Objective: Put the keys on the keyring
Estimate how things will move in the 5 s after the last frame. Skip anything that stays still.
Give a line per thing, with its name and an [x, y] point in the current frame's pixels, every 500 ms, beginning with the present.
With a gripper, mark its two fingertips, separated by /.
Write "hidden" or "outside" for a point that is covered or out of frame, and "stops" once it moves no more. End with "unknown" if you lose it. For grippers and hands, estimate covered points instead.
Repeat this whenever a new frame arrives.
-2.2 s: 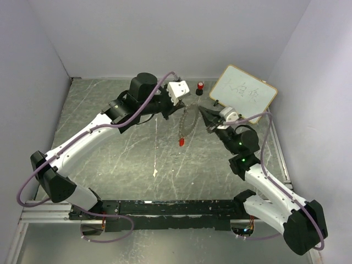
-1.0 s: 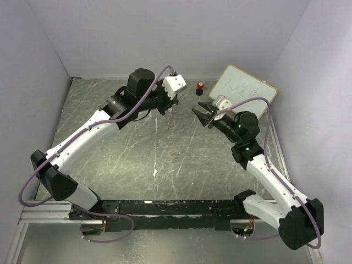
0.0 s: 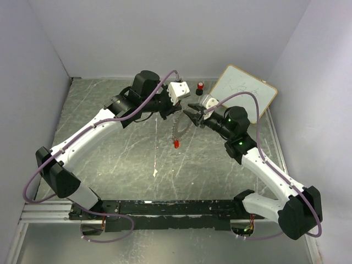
large metal keyring disc: [182, 124] [177, 121] [183, 121] [193, 120] [201, 119] [194, 117] [186, 122] [184, 133] [184, 139] stops
red key tag: [176, 144] [170, 140] [177, 141] [182, 137] [184, 128] [182, 124] [170, 133] [165, 141] [163, 145] stops
robot's left gripper: [182, 108]/[182, 108] [181, 109]/[181, 109] [182, 106]/[182, 106] [185, 105]/[185, 105] [180, 99]/[180, 99] [179, 97]/[181, 101] [166, 95]/[171, 104] [163, 97]/[169, 106] [149, 101]/[164, 112] [146, 107]/[162, 115] [146, 108]/[161, 115]
robot's right gripper: [183, 110]/[187, 105] [181, 110]/[182, 109] [185, 109]/[185, 108] [195, 109]/[196, 108] [210, 106]/[210, 106] [198, 103]/[199, 102] [190, 106]/[191, 105] [189, 108]/[189, 107] [178, 122]/[192, 111] [172, 115]/[183, 111] [166, 127]/[179, 121]

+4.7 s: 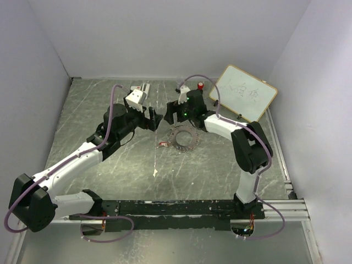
large metal keyring disc: [184, 139] [184, 139] [185, 140] [182, 124] [182, 116] [185, 128] [185, 137] [186, 139] [185, 139] stops
red key tag: [163, 145] [163, 145] [163, 145] [166, 125] [164, 122] [176, 144] [184, 157] [187, 161] [183, 161] [176, 158] [174, 157]
robot's left gripper: [146, 108]/[161, 115] [145, 107]/[161, 115] [145, 107]/[161, 115] [143, 108]/[159, 115] [144, 106]/[158, 114] [152, 107]/[164, 116] [162, 112]/[171, 123] [169, 117]/[176, 133] [175, 121]/[179, 137] [180, 120]/[182, 133] [182, 123]/[183, 133]
robot's right gripper: [164, 118]/[177, 113] [169, 128]/[181, 123] [177, 126]/[178, 126] [182, 112]/[183, 112] [185, 110]/[186, 109] [184, 119]/[184, 118] [183, 130]/[183, 129] stops

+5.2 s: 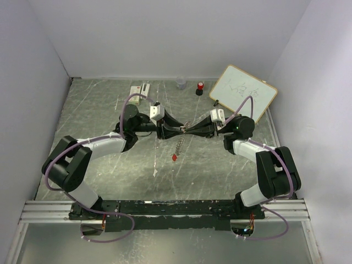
large metal keyring disc: [183, 139] [183, 139] [184, 136] [179, 129] [179, 118] [179, 113] [183, 118] [189, 117] [184, 125] [191, 127] [193, 124]
red key tag: [174, 157] [177, 158] [180, 155] [168, 148] [162, 138] [172, 133] [175, 144] [180, 138] [169, 144] [183, 146] [188, 144]
robot's left gripper: [183, 126]/[183, 133] [185, 129]/[185, 129] [179, 120]/[179, 120] [178, 116]/[178, 116] [176, 94]/[176, 94] [181, 95]/[181, 95] [183, 99]/[183, 99] [184, 106]/[184, 106] [189, 111]/[189, 111] [193, 110]/[193, 110] [194, 109]/[194, 109]
robot's right gripper: [185, 132]/[185, 131] [185, 132]/[185, 131] [187, 127]/[187, 126] [189, 128]/[189, 126] [192, 121]/[202, 107] [198, 119]/[202, 114] [203, 115]/[209, 109] [205, 112]/[211, 106] [202, 110]/[206, 105] [193, 112]/[196, 107] [192, 112]/[193, 110]

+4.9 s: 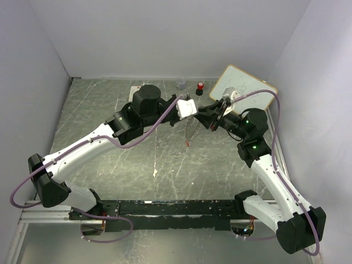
large metal keyring disc: [193, 124] [193, 125] [193, 124] [195, 123] [196, 122] [198, 120] [194, 114] [190, 110] [190, 108] [191, 112] [190, 118]
red key tag: [188, 144] [188, 147] [184, 145] [187, 144] [191, 144] [190, 143] [183, 135] [171, 125] [169, 119] [177, 125] [173, 132]
robot's left gripper: [194, 109]/[194, 109] [192, 106]/[192, 106] [191, 106]/[191, 106] [192, 107]/[192, 107] [196, 108]/[196, 108] [197, 106]/[197, 106] [199, 109]/[199, 109] [192, 97]/[192, 97] [191, 99]/[191, 99] stops
robot's right gripper: [192, 112]/[194, 109] [195, 110]/[196, 109] [199, 110]/[200, 109] [201, 108]/[202, 107] [201, 103]/[202, 102] [204, 103]/[204, 102] [205, 102]/[206, 101] [201, 108]/[220, 93] [200, 106]/[210, 98] [194, 106]/[201, 98] [189, 106]/[194, 101]

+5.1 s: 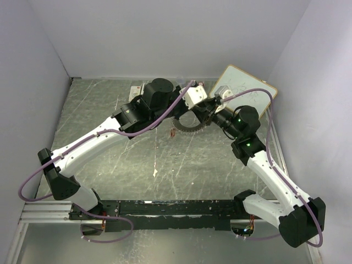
large metal keyring disc: [190, 119] [195, 122] [200, 123] [193, 126] [188, 126] [187, 125] [188, 123] [200, 125] [183, 124] [189, 126] [180, 120]
red key tag: [173, 133] [181, 127] hidden [177, 141] [172, 138] [171, 135] [174, 133] [188, 134] hidden [176, 134] [161, 126]
robot's left gripper: [192, 101]/[192, 101] [193, 100]/[193, 100] [190, 105]/[190, 105] [184, 116]/[184, 116] [183, 111]/[183, 111] [183, 110]/[183, 110] [183, 110]/[183, 110] [186, 109]/[186, 109] [184, 119]/[184, 119] [182, 109]/[182, 109] [182, 105]/[182, 105]
robot's right gripper: [189, 105]/[193, 101] [197, 105]/[198, 104] [202, 106]/[203, 105] [196, 99]/[204, 92] [189, 111]/[196, 103] [183, 117]/[189, 110] [182, 112]/[183, 111] [193, 108]/[194, 108] [209, 89]/[210, 88] [197, 101]/[212, 93] [185, 115]/[198, 104]

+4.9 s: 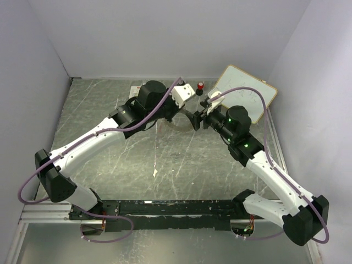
large metal keyring disc: [180, 119] [180, 120] [184, 120] [190, 122] [178, 128] [178, 123] [176, 122] [179, 120] [185, 119] [183, 119] [189, 124]
red key tag: [160, 127] [163, 122] [165, 126] hidden hidden [169, 138] [154, 129] [161, 136] hidden hidden [176, 144]
robot's left gripper: [182, 106]/[182, 106] [183, 107]/[183, 107] [184, 106]/[184, 106] [185, 107]/[185, 107] [187, 120]/[187, 120] [179, 114]/[179, 114] [178, 109]/[178, 109] [179, 106]/[179, 106] [180, 107]/[180, 107] [181, 108]/[181, 108] [184, 111]/[184, 111]
robot's right gripper: [186, 113]/[199, 102] [182, 115]/[194, 104] [184, 109]/[187, 106] [191, 109]/[192, 109] [224, 106]/[224, 106] [197, 85]/[216, 78] [188, 107]/[201, 98] [183, 114]/[194, 104] [178, 116]/[186, 108] [179, 112]/[184, 108] [191, 112]/[192, 111]

